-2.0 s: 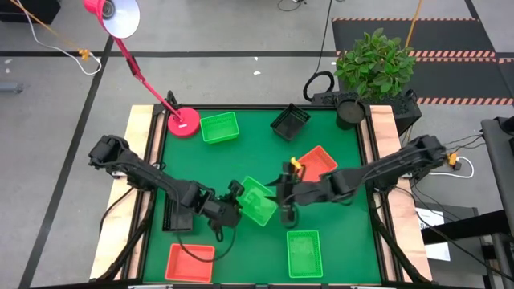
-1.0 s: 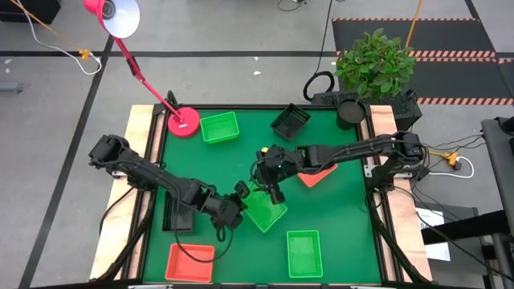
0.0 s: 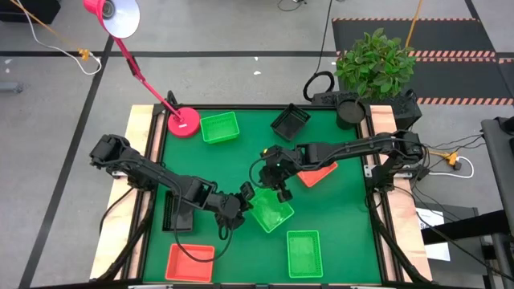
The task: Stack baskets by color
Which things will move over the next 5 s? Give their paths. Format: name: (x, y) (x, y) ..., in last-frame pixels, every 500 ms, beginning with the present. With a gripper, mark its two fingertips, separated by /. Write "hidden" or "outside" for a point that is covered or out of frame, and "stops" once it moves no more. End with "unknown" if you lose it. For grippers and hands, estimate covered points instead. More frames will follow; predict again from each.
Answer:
green plastic basket: (269, 208) (271, 209) (272, 211) (274, 213) (278, 212) (291, 222) (304, 244) (308, 257) stops
robot's left gripper: (252, 207)/(252, 208) (256, 207)/(255, 208) (256, 207)/(255, 208) (261, 201)/(256, 210) (260, 195)/(258, 210) (253, 185)/(253, 201) stops
robot's right gripper: (261, 186)/(260, 182) (264, 187)/(263, 184) (265, 190)/(265, 190) (271, 192)/(271, 192) (281, 189)/(281, 188) (295, 198)/(295, 198) (311, 221)/(310, 221) (310, 237)/(310, 237) (310, 236)/(309, 236) stops

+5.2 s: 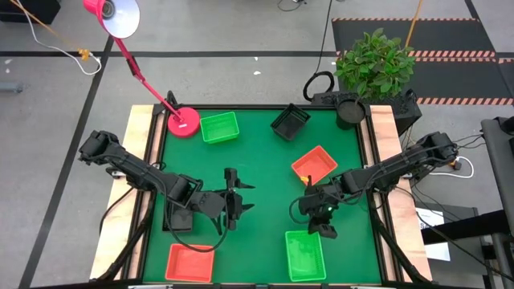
red plastic basket: (314, 166) (314, 166) (314, 166) (314, 166) (314, 166) (312, 168) (308, 171) (296, 181) (276, 197) (270, 201) (268, 204)
robot's left gripper: (255, 187)/(254, 204) (255, 187)/(254, 204) (255, 187)/(254, 204) (255, 188)/(254, 204) (255, 188)/(254, 204) (255, 188)/(254, 205) (255, 187)/(255, 204) (257, 192)/(256, 209) (259, 208)/(255, 219) (256, 208)/(253, 215) (254, 207)/(252, 215)
robot's right gripper: (308, 233)/(307, 233) (307, 231)/(307, 230) (308, 232)/(307, 228) (314, 197)/(314, 192) (316, 183)/(315, 178) (316, 182)/(315, 177) (312, 179)/(312, 179) (298, 194)/(297, 193) (280, 210)/(280, 210) (277, 217)/(276, 216) (274, 219)/(273, 219)

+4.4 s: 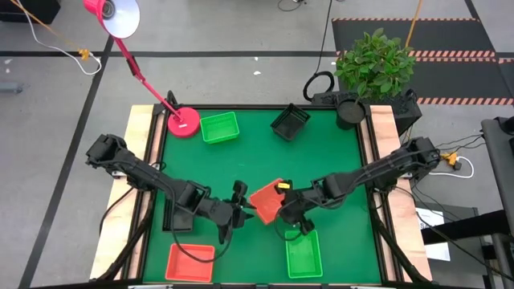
red plastic basket: (271, 201) (268, 203) (266, 205) (263, 208) (242, 246) (220, 260) (208, 265) (195, 265) (187, 262) stops
robot's left gripper: (256, 209)/(253, 216) (255, 207)/(252, 215) (254, 211)/(252, 216) (251, 222)/(251, 223) (222, 253)/(221, 253) (196, 269)/(195, 269) (192, 271)/(191, 272) (173, 269)/(172, 270) (164, 265)/(162, 265) (161, 264)/(160, 264) (164, 253)/(164, 253)
robot's right gripper: (277, 215)/(276, 214) (274, 219)/(274, 218) (273, 219)/(273, 219) (272, 232)/(268, 225) (286, 231)/(280, 220) (281, 230)/(276, 219) (248, 252)/(243, 242) (254, 249)/(249, 240) (257, 249)/(253, 239) (250, 250)/(247, 239) (246, 245)/(243, 233)

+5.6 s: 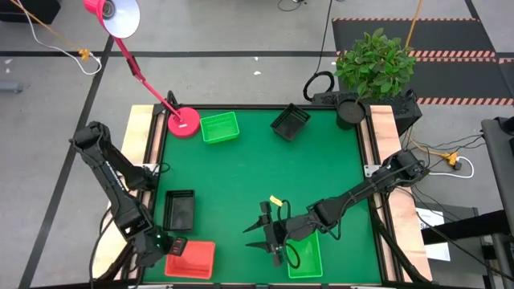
robot's left gripper: (170, 254)/(170, 254) (168, 262)/(167, 262) (173, 261)/(168, 261) (178, 257)/(167, 261) (187, 240)/(181, 248) (200, 215)/(200, 217) (207, 203)/(207, 206) (212, 194)/(212, 197) (215, 186)/(215, 188) stops
robot's right gripper: (245, 243)/(243, 231) (245, 244)/(243, 232) (245, 244)/(243, 232) (246, 244)/(243, 233) (247, 239)/(246, 227) (238, 205)/(240, 194) (256, 161)/(257, 152) (280, 135)/(283, 126) (280, 139)/(283, 132) (281, 136)/(283, 133) (279, 134)/(281, 132)

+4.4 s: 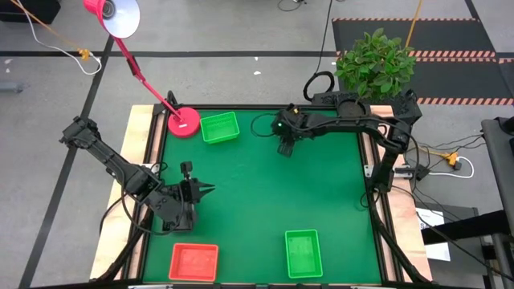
black plastic basket: (290, 122) (287, 121) (285, 121) (279, 129) (264, 157) (260, 174) (258, 176) (257, 175) (258, 178) (257, 178) (235, 187)
robot's left gripper: (215, 186)/(215, 188) (215, 187)/(215, 190) (215, 187)/(215, 190) (218, 186)/(218, 189) (225, 189)/(225, 198) (244, 204)/(243, 218) (253, 191)/(253, 204) (251, 191)/(251, 199) (256, 192)/(255, 202) (253, 198)/(253, 199) (243, 205)/(243, 205)
robot's right gripper: (281, 137)/(283, 131) (281, 133)/(281, 133) (279, 137)/(282, 132) (277, 142)/(277, 141) (265, 175)/(265, 174) (261, 204)/(261, 203) (261, 197)/(261, 196) (260, 194)/(260, 193) (259, 197)/(259, 196) (259, 197)/(259, 196) (259, 212)/(259, 200)

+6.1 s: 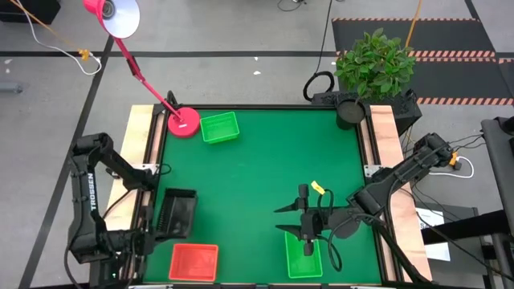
robot's left gripper: (171, 237)/(171, 238) (173, 230)/(172, 231) (173, 228)/(173, 229) (170, 230)/(170, 231) (170, 230)/(169, 232) (171, 224)/(171, 229) (173, 223)/(172, 232) (184, 191)/(185, 200) (187, 161)/(190, 170) (184, 148)/(187, 156) (184, 147)/(188, 155)
robot's right gripper: (276, 225)/(275, 212) (276, 225)/(275, 212) (276, 225)/(275, 212) (276, 225)/(275, 212) (276, 225)/(276, 212) (276, 225)/(276, 212) (276, 225)/(276, 212) (247, 191)/(247, 179) (229, 137)/(229, 127) (215, 129)/(215, 120) (223, 138)/(222, 128)

